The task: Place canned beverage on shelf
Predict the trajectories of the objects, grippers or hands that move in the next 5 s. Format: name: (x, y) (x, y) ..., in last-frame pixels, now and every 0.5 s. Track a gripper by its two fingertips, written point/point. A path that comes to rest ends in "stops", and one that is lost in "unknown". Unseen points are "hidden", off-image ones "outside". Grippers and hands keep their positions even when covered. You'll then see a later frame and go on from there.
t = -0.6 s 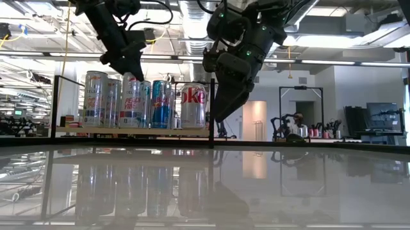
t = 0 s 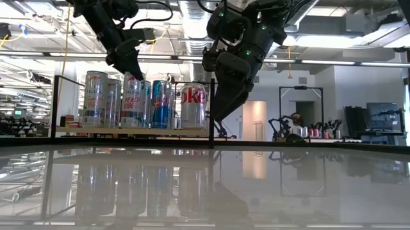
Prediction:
robot's left gripper: (134, 83)/(138, 82) (135, 77)/(138, 74) (135, 81)/(139, 78) (135, 81)/(139, 78) (132, 80)/(138, 79) (132, 75)/(137, 74) (140, 53)/(147, 51) (165, 26)/(160, 12) (136, 33)/(133, 29) (118, 47)/(118, 47) (114, 51)/(114, 51)
robot's right gripper: (212, 115)/(217, 121) (209, 114)/(215, 120) (209, 113)/(215, 120) (209, 113)/(215, 120) (209, 114)/(215, 120) (209, 114)/(215, 120) (214, 102)/(217, 108) (254, 72)/(254, 72) (280, 44)/(279, 45) (294, 59)/(293, 61) (300, 49)/(299, 51)

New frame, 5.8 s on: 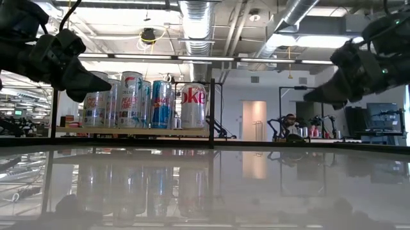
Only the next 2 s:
robot's right gripper: (303, 96)/(302, 98) (317, 125)/(316, 126) stops

